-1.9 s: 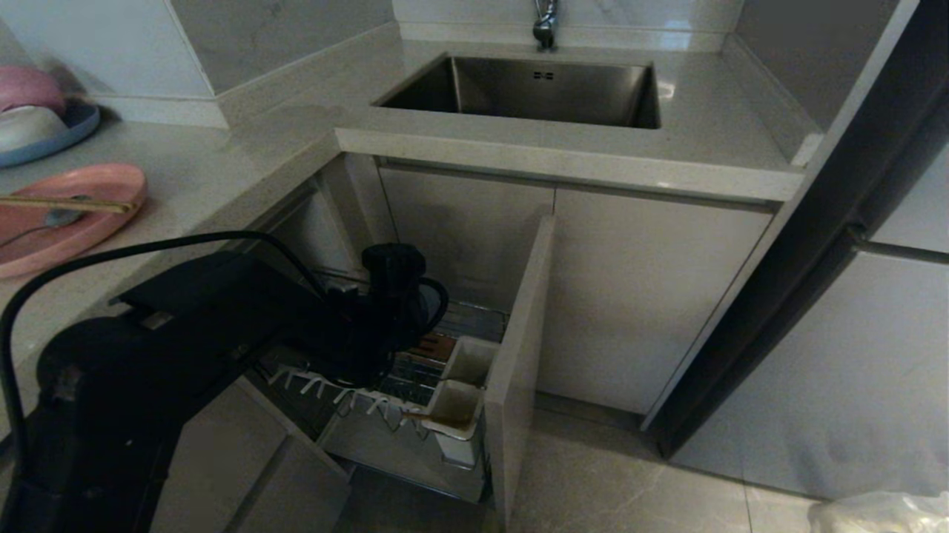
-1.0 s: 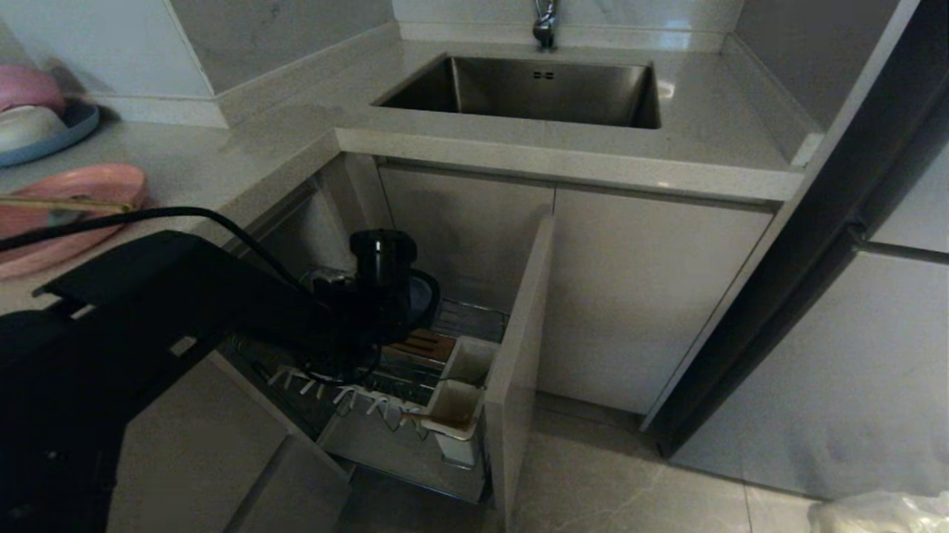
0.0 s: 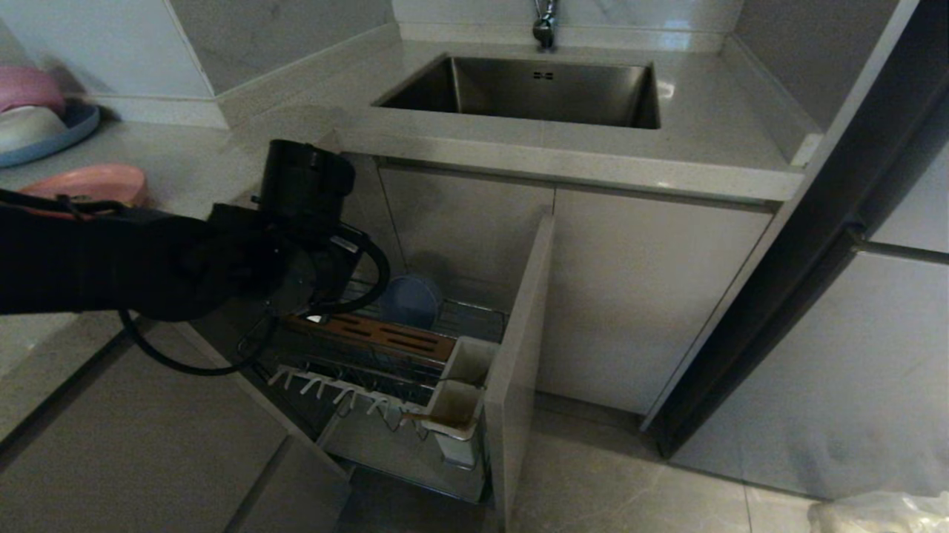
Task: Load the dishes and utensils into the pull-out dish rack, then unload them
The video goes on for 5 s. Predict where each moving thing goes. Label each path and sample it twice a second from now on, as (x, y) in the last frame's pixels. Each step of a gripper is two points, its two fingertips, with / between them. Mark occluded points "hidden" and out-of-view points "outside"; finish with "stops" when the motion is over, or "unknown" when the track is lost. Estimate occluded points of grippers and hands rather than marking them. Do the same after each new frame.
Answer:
wooden chopsticks: (59, 204) hidden (59, 204) (59, 204) (59, 204) (59, 204) (59, 204) (59, 204) (58, 204) (52, 194) (37, 169)
robot's left gripper: (340, 264)/(340, 262) (200, 261)/(201, 260) (1, 225)/(3, 224) outside outside outside/(22, 145) (20, 230)/(85, 159) (39, 236)/(104, 165) (44, 235)/(103, 170) (71, 202)/(74, 199) (60, 198)/(63, 195)

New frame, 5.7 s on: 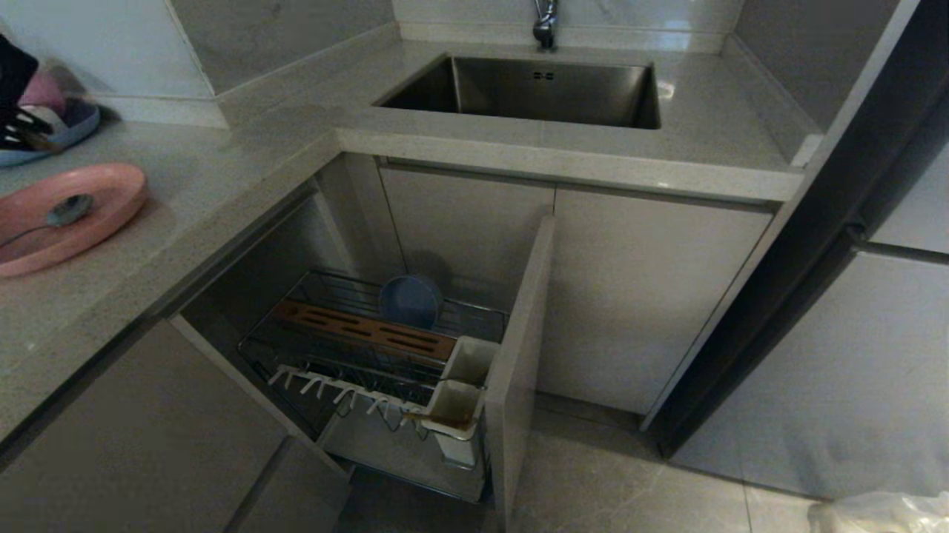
wooden chopsticks: (18, 135) (86, 147) (162, 304) (260, 374) (353, 398) (389, 389) (410, 383) (423, 383) (429, 388) (438, 396) (445, 407)
robot's left gripper: (32, 131)/(35, 126) (121, 150)/(123, 143) (196, 303)/(198, 297) (292, 391)/(296, 386) (365, 405)/(369, 401) (400, 395)/(404, 392) (418, 388)/(422, 385) (432, 387)/(435, 384) (441, 393)/(444, 390) (446, 397)/(449, 395) (445, 400)/(448, 397)

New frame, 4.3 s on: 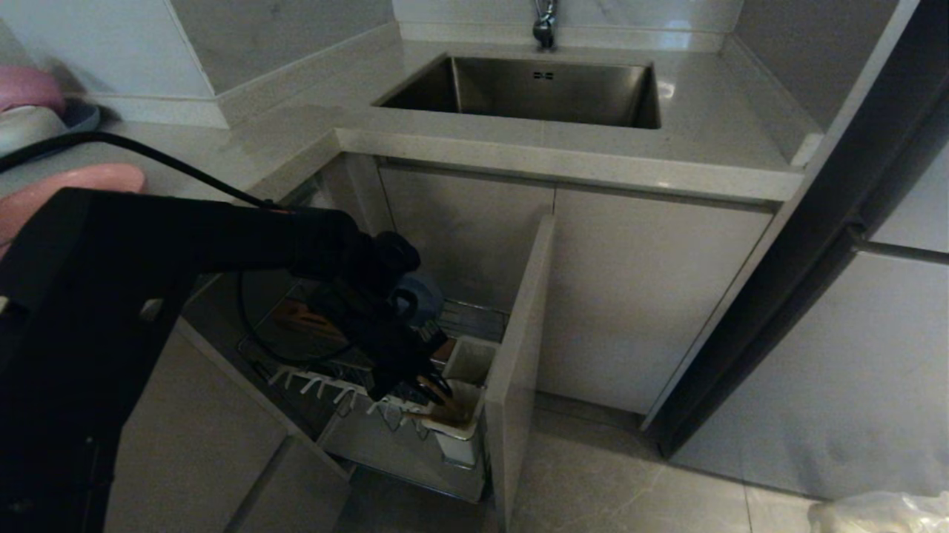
wooden chopsticks: (436, 394) (442, 402) (449, 416) stops
robot's left gripper: (445, 395)/(448, 393) (446, 400)/(448, 397) (433, 405)/(456, 385) (412, 394)/(459, 352) (382, 340)/(404, 320) (225, 247)/(226, 246) outside outside outside outside outside

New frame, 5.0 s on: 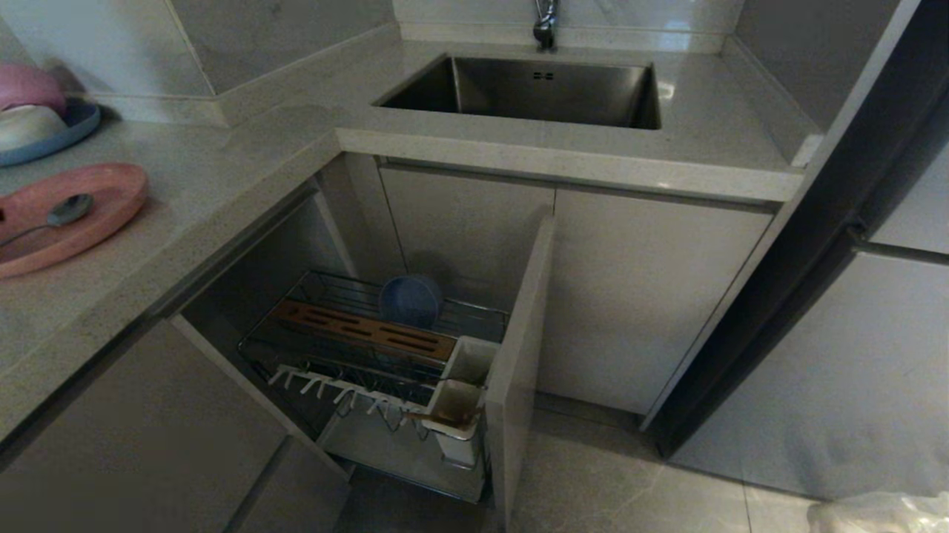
metal spoon: (47, 221) (47, 221) (47, 221) (47, 221) (47, 222) (43, 226) (43, 227) (43, 227) (43, 226) (37, 218) (6, 184)
robot's left gripper: outside outside/(41, 226) outside/(60, 228) outside/(61, 229) (21, 229)/(22, 229) (16, 225)/(17, 225) outside/(30, 228) outside/(66, 230) (9, 247)/(63, 235) (34, 241)/(38, 240) (0, 203)/(4, 201)

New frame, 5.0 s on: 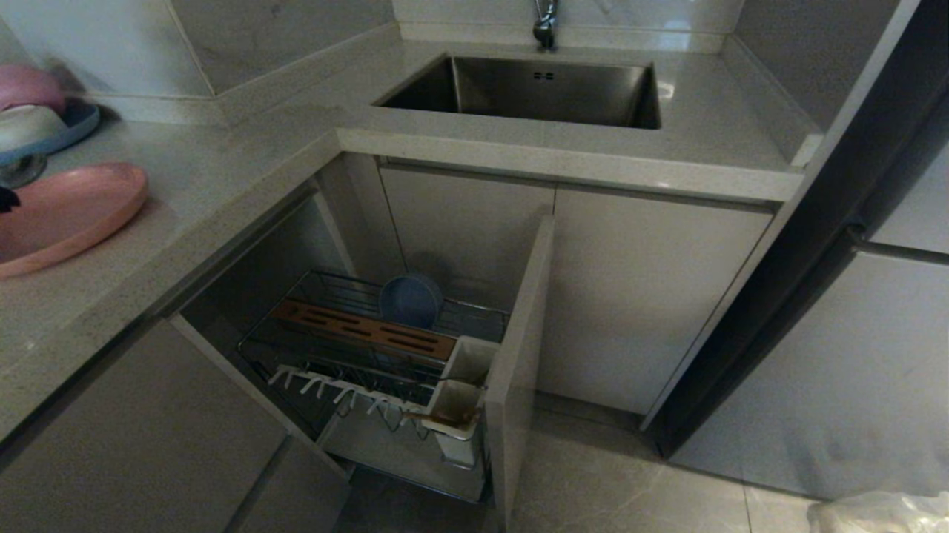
metal spoon: (6, 184) (43, 131) (197, 209) (331, 282) (397, 340) (430, 367) (449, 367) (455, 370) (457, 373) stops
robot's left gripper: (0, 203)/(4, 201) (34, 145)/(37, 142) (240, 203)/(242, 200) (354, 282)/(356, 280) (412, 345)/(414, 344) (440, 372)/(442, 371) (456, 366)/(458, 365) (460, 372)/(462, 370) (460, 374)/(463, 372) stops

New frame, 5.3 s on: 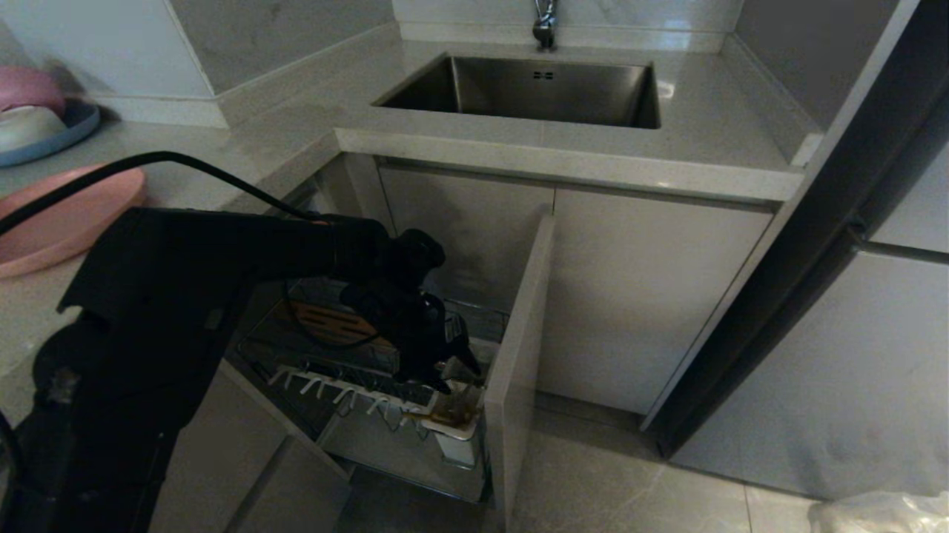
robot's left gripper: (450, 386)/(478, 371) (437, 379)/(484, 351) (414, 336)/(460, 307) (381, 258)/(382, 257) (176, 154)/(178, 153) (34, 121)/(36, 121) (91, 159)/(92, 158) (69, 169)/(130, 154) (53, 189)/(141, 167) (48, 198)/(146, 172) (67, 201)/(121, 186)

